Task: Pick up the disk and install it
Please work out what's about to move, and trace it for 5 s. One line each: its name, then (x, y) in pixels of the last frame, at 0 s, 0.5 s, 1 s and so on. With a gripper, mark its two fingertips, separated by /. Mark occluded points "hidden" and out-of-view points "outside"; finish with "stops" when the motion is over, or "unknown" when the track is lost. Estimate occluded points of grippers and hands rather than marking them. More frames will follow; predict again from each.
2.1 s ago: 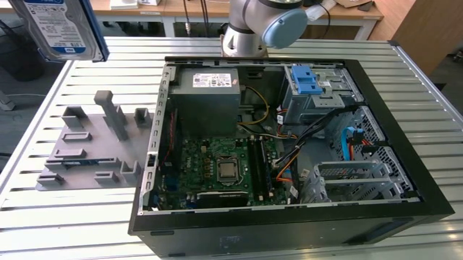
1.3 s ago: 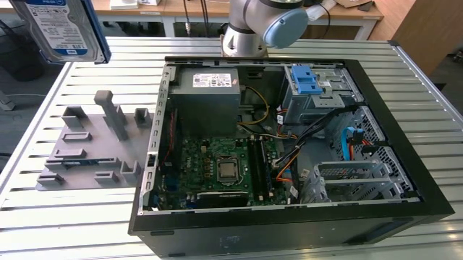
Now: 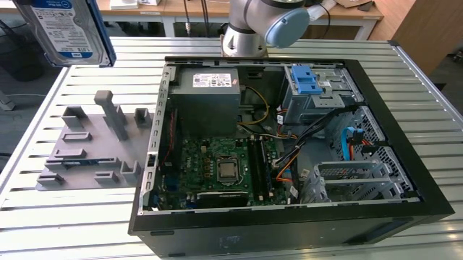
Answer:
hard disk in blue caddy: (64, 19) (66, 20) (70, 21) (73, 22) (77, 23) (80, 23) (84, 24) (88, 24) (91, 25) (95, 25) (98, 26)
gripper: outside/(31, 7) outside/(35, 7) outside/(39, 8) (51, 1)/(42, 9) (54, 1)/(46, 9) (58, 2)/(50, 10) (61, 3)/(54, 11) (65, 3)/(58, 11) (69, 4)/(62, 12) (73, 4)/(66, 12) (77, 5)/(70, 13)

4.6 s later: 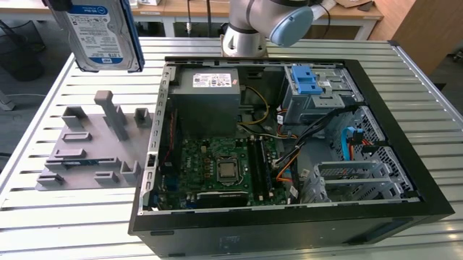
hard disk in blue caddy: (95, 25) (98, 26) (102, 26) (104, 26) (105, 26) (107, 26) (109, 27) (112, 27) (116, 28) (119, 28) (123, 29)
gripper: (74, 4)/(67, 12) (78, 5)/(71, 13) (81, 5)/(74, 13) (82, 5)/(75, 13) (82, 5)/(75, 13) (84, 5)/(77, 14) (87, 6)/(81, 14) (91, 6)/(85, 14) (95, 6)/(89, 15) (99, 7)/(93, 15) (102, 8)/(97, 16)

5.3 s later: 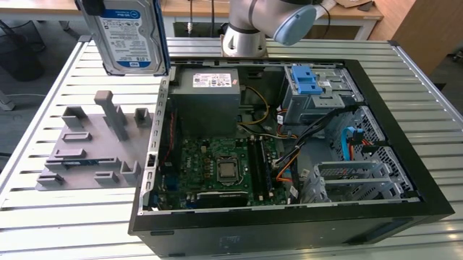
hard disk in blue caddy: (125, 30) (129, 30) (133, 31) (137, 32) (141, 33) (145, 34) (149, 35) (153, 35) (158, 36) (162, 37) (167, 38)
gripper: (104, 8)/(99, 16) (108, 9)/(103, 17) (112, 10)/(107, 18) (117, 10)/(112, 19) (121, 11)/(116, 20) (125, 12)/(120, 21) (129, 13)/(125, 22) (134, 14)/(129, 23) (138, 14)/(134, 23) (142, 15)/(138, 24) (147, 16)/(143, 25)

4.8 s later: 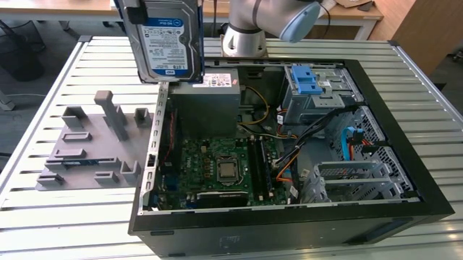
hard disk in blue caddy: (165, 38) (170, 38) (175, 39) (179, 40) (184, 41) (189, 41) (193, 41) (193, 41) (196, 42) (199, 43) (203, 44)
gripper: (145, 16)/(141, 25) (149, 16)/(146, 25) (155, 17)/(151, 26) (159, 18)/(157, 27) (165, 19)/(162, 28) (171, 19)/(168, 29) (174, 19)/(172, 29) (174, 19)/(172, 29) (175, 19)/(172, 29) (178, 20)/(176, 30) (185, 21)/(183, 31)

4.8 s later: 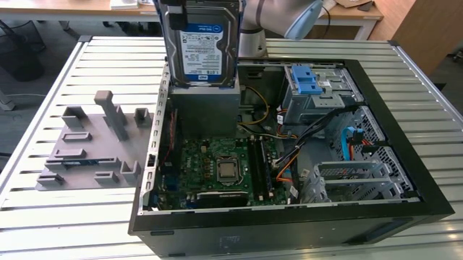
hard disk in blue caddy: (202, 43) (205, 45) (208, 46) (214, 47) (220, 48) (230, 48) (237, 49) (242, 51) (246, 53) (250, 55) (254, 57)
gripper: (182, 21)/(180, 30) (188, 22)/(186, 32) (190, 24)/(189, 34) (192, 25)/(190, 35) (200, 25)/(199, 36) (212, 26)/(212, 37) (217, 27)/(217, 37) (221, 28)/(221, 39) (228, 30)/(229, 40) (234, 31)/(235, 42) (236, 34)/(237, 45)

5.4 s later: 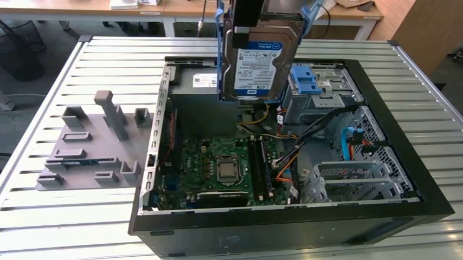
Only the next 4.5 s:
hard disk in blue caddy: (258, 58) (261, 60) (264, 61) (264, 62) (265, 62) (266, 63) (266, 65) (267, 68) (268, 70) (268, 72)
gripper: (238, 36)/(239, 47) (241, 37)/(243, 49) (245, 38)/(246, 49) (246, 38)/(248, 49) (246, 38)/(248, 49) (247, 39)/(249, 51) (247, 41)/(249, 53) (248, 44)/(250, 56) (248, 46)/(250, 58) (249, 48)/(251, 61)

